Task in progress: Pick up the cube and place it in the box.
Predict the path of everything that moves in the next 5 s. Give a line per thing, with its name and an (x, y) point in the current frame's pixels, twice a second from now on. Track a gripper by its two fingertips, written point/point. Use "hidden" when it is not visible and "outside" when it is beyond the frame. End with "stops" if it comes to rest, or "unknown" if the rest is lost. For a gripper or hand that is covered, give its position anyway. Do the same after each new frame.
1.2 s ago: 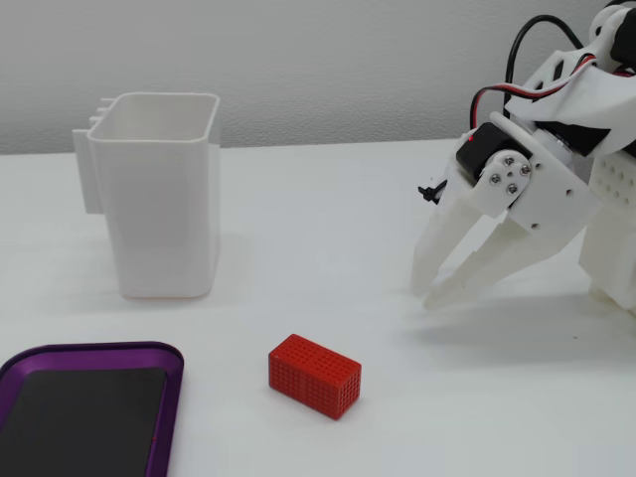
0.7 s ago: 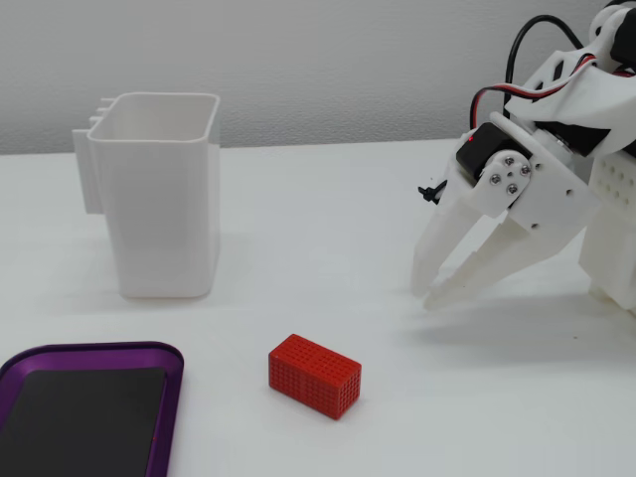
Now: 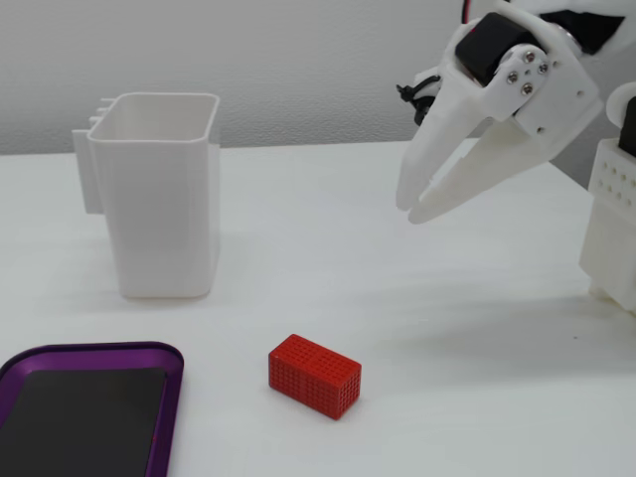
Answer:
red block: (315, 376) (315, 376) (315, 376) (315, 376) (314, 378) (311, 350) (212, 161) (125, 200) (46, 301) (29, 362) (13, 422)
white robot gripper: (402, 207)/(413, 220) (312, 304)/(368, 284) (274, 370)/(347, 331) (279, 409)/(347, 369) (298, 420)/(354, 379) (305, 386)/(350, 355) (176, 157)/(226, 198) (81, 198)/(135, 246) (0, 314)/(60, 350) (1, 274)/(70, 317) (2, 235)/(80, 285)

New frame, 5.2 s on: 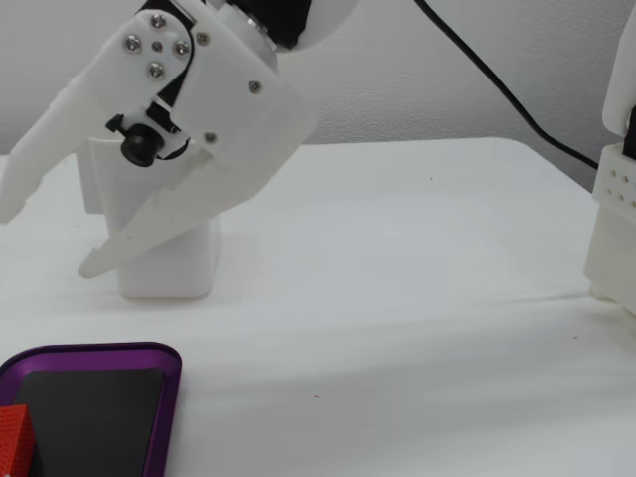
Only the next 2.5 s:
white robot gripper: (3, 219)/(84, 272) (182, 192)/(246, 247) (361, 166)/(409, 222) (396, 271)/(447, 306) (402, 301)/(448, 328) (430, 315)/(447, 329)

